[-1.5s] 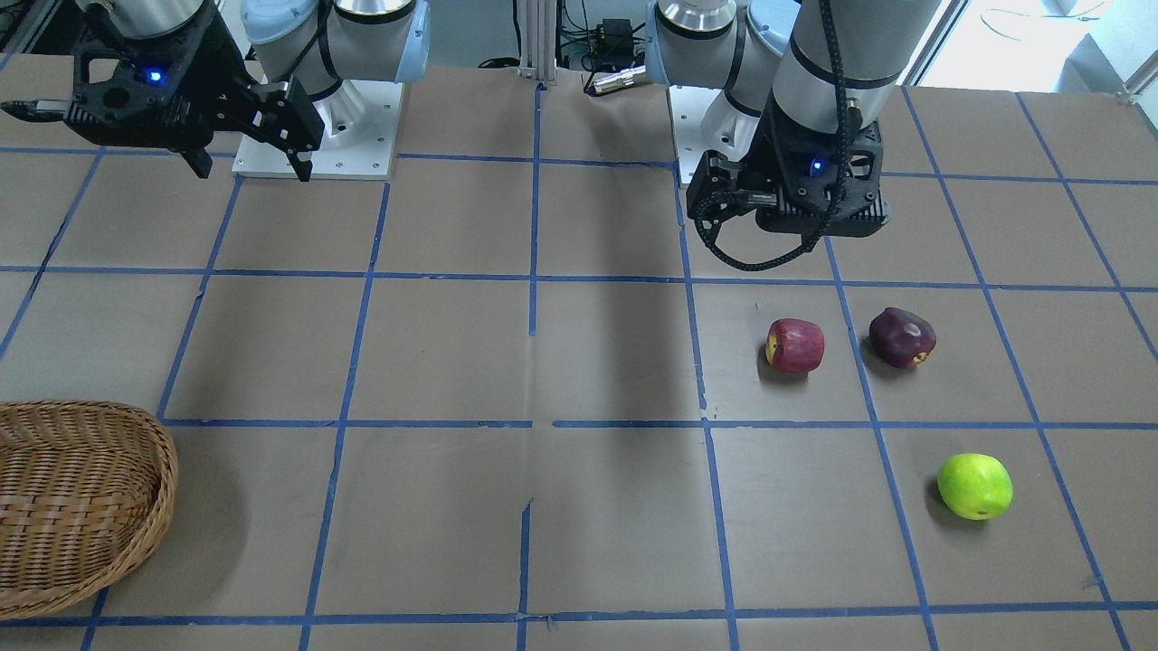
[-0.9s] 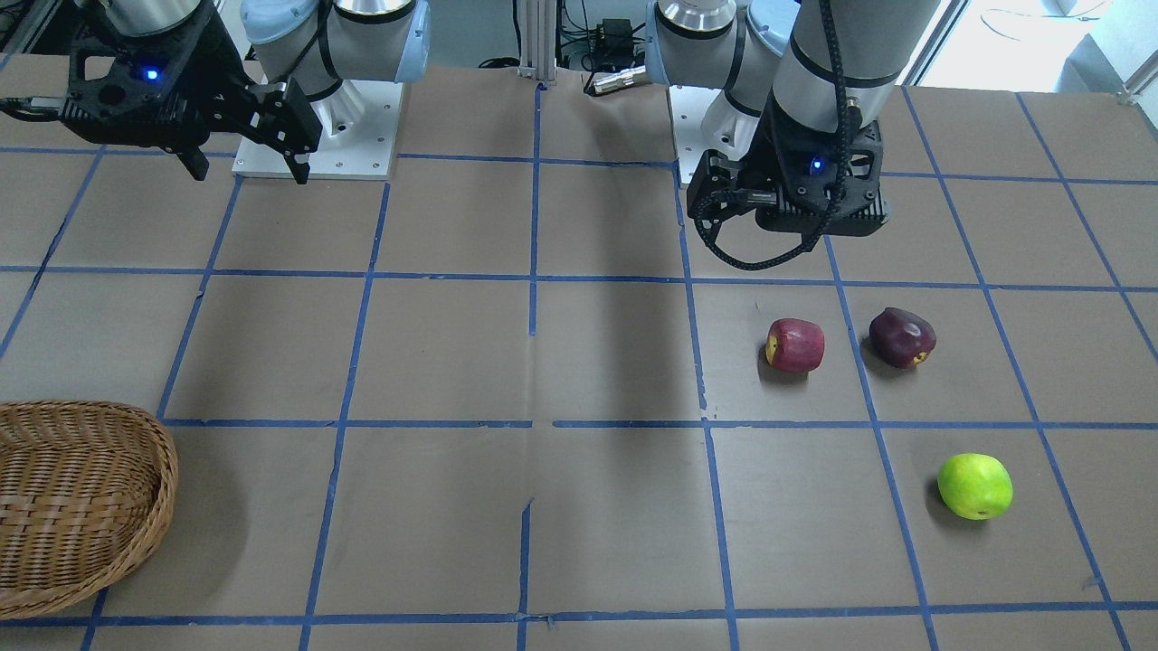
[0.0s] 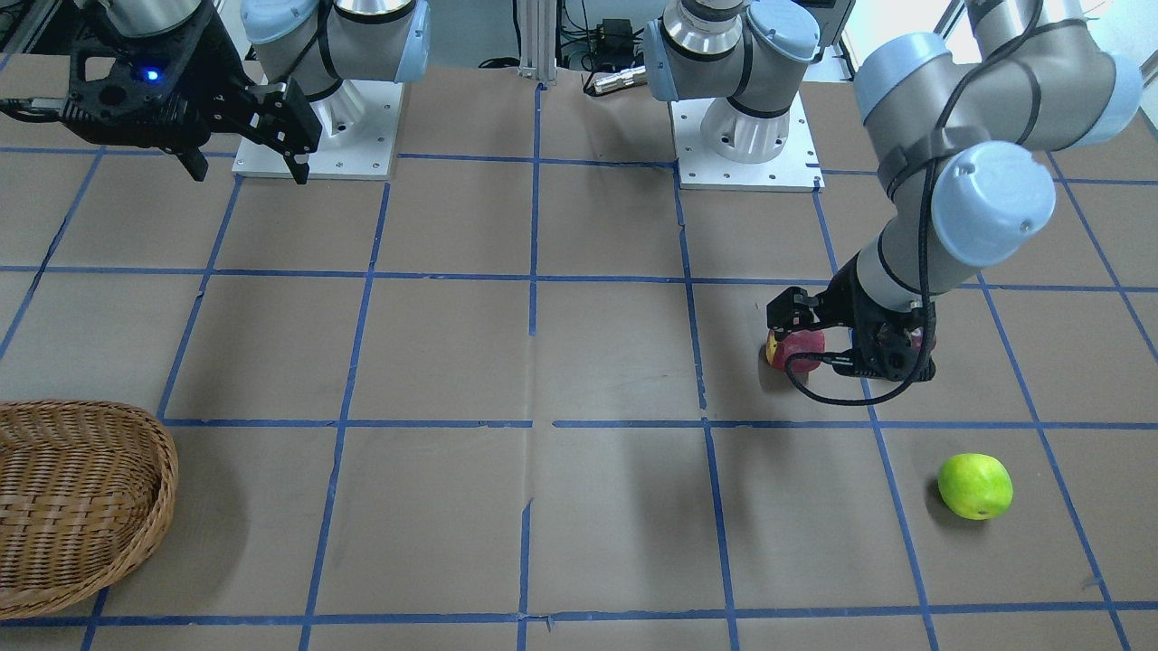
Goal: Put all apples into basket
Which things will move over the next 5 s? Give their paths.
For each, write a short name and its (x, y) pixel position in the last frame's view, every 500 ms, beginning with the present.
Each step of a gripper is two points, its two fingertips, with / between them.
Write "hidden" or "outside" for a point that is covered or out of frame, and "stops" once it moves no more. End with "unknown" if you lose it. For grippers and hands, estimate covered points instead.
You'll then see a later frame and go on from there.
red apple: (794, 345) (794, 345) (794, 345) (788, 346) (766, 349) (729, 351) (599, 354) (501, 358) (501, 367) stops
robot's left gripper: (837, 345)/(771, 340) (827, 353)/(764, 349) (827, 346)/(767, 344) (822, 344)/(766, 341) (798, 346)/(756, 345) (652, 331)/(607, 334) (551, 331)/(504, 328) (526, 353)/(477, 348) (628, 359)/(559, 352) (830, 348)/(757, 340) (948, 344)/(882, 337)
robot's right gripper: (302, 180)/(208, 176) (302, 180)/(208, 176) (301, 180)/(208, 176) (301, 180)/(208, 177) (303, 180)/(210, 177) (306, 183)/(214, 180) (310, 192)/(221, 188) (310, 194)/(220, 190) (316, 198)/(228, 194) (370, 260)/(289, 255) (479, 322)/(406, 315)

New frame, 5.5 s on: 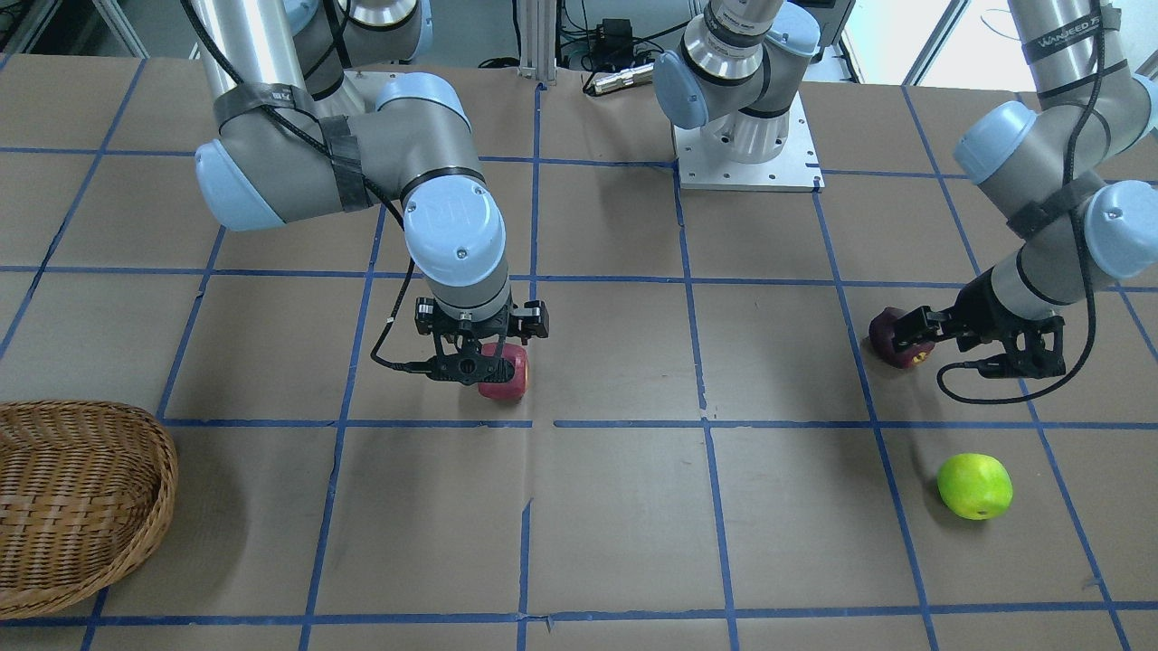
red apple: (501, 371) (501, 371) (501, 371) (454, 374) (295, 386) (137, 406) (31, 461) (30, 482) (29, 499) stops
dark purple apple: (901, 338) (900, 338) (898, 338) (899, 339) (903, 340) (888, 346) (758, 364) (636, 355) (532, 348) (512, 354) (499, 359)
robot's left gripper: (953, 343)/(894, 345) (949, 343)/(893, 347) (930, 338)/(876, 342) (917, 332)/(865, 336) (912, 331)/(866, 332) (899, 347)/(845, 341) (715, 346)/(658, 336) (593, 333)/(536, 326) (555, 342)/(500, 335) (560, 347)/(496, 340) (677, 361)/(608, 352)
robot's right gripper: (522, 338)/(455, 335) (534, 358)/(469, 356) (533, 361)/(472, 359) (519, 358)/(472, 358) (358, 360)/(300, 356) (111, 407)/(44, 403) (67, 474)/(2, 470) (61, 492)/outside (68, 487)/(1, 485) (83, 436)/outside (262, 390)/(174, 386)

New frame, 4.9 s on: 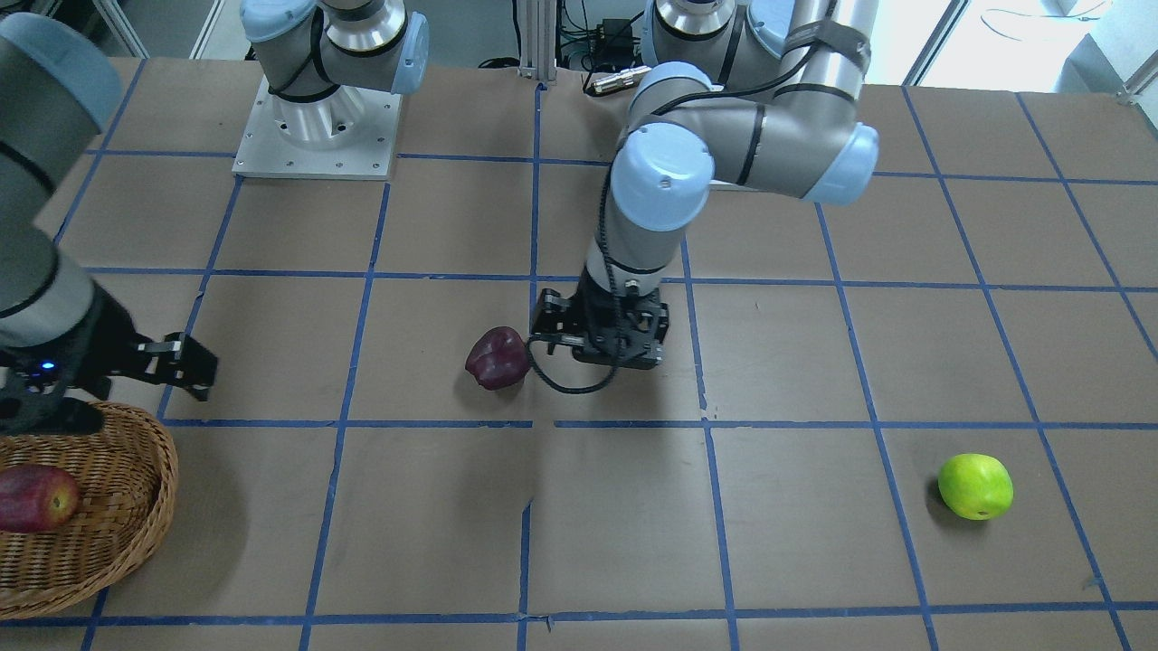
dark purple apple: (498, 358) (501, 361) (504, 363) (507, 365) (507, 365) (507, 365) (507, 365) (501, 371) (493, 377) (374, 390) (279, 400)
green apple: (973, 486) (973, 486) (973, 486) (973, 486) (973, 486) (973, 486) (973, 486) (923, 451) (859, 406) (746, 379) (645, 363)
robot's left gripper: (621, 355)/(553, 347) (843, 382)/(773, 372) (956, 425)/(886, 414) (1011, 458)/(940, 453) (1023, 477)/(953, 473) (1006, 486)/(939, 482) (994, 484)/(933, 480) (969, 453)/(907, 447) (880, 404)/(817, 398) (775, 366)/(714, 361) (625, 357)/(563, 355)
robot's right gripper: (196, 393)/(105, 392) (400, 387)/(325, 372) (477, 416)/(420, 378) (504, 413)/(459, 367) (514, 397)/(471, 352) (525, 391)/(482, 346) (531, 381)/(489, 337) (542, 376)/(501, 335) (533, 384)/(496, 348) (450, 401)/(411, 361) (205, 403)/(150, 369)

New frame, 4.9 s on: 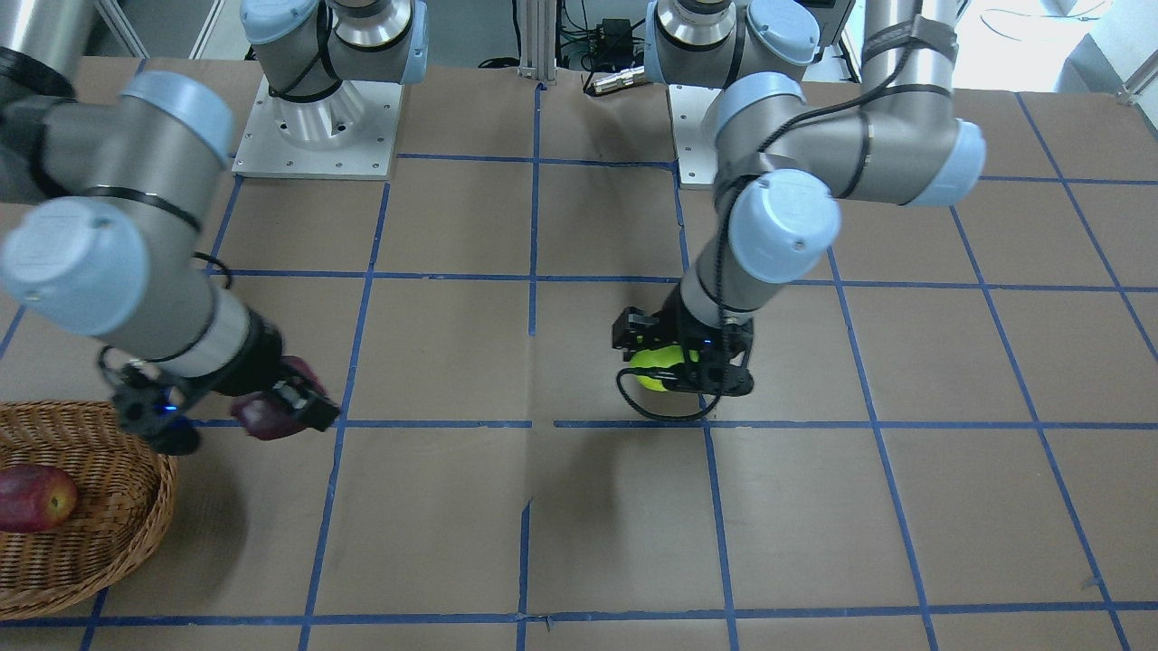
green apple: (660, 362) (605, 365) (551, 368) (513, 370) stops
robot's left gripper: (662, 357)/(600, 354) (561, 361)/(501, 363) (550, 364)/(490, 366) (569, 367)/(502, 367) (682, 342)/(600, 341) (831, 240)/(741, 246) (849, 214)/(760, 220) (850, 198)/(761, 203) (850, 196)/(761, 202) (850, 194)/(761, 200) (833, 193)/(747, 197)
robot's right gripper: (284, 409)/(236, 371) (48, 387)/outside outside outside outside outside (121, 395)/(44, 375) (396, 384)/(317, 368) (489, 383)/(419, 374) (528, 368)/(462, 363) (547, 360)/(484, 355)

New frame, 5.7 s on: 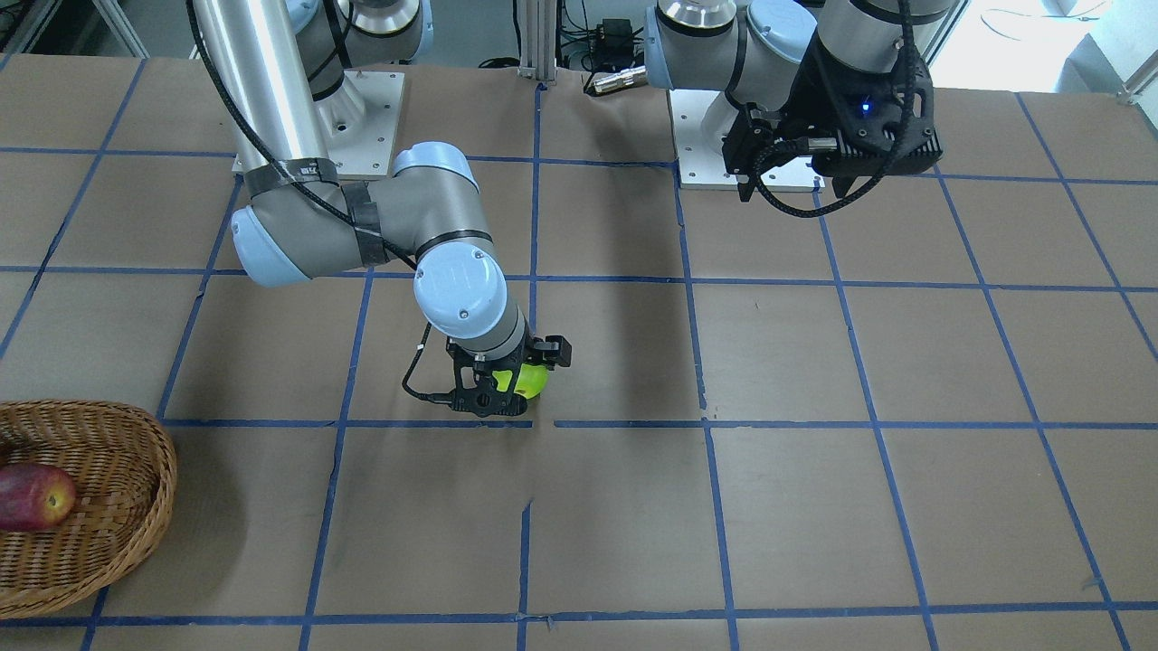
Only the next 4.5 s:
green apple: (518, 367) (501, 380) (484, 394) (308, 424) (218, 440) (163, 450) (109, 461) (102, 463) (108, 463) (114, 463)
robot's right gripper: (552, 363)/(492, 359) (553, 371)/(497, 368) (497, 395)/(433, 388) (270, 427)/(191, 417) (114, 434)/(33, 427) (118, 455)/(42, 449) (125, 451)/(43, 443) (115, 344)/(24, 332) (236, 226)/(153, 206) (312, 210)/(230, 192)

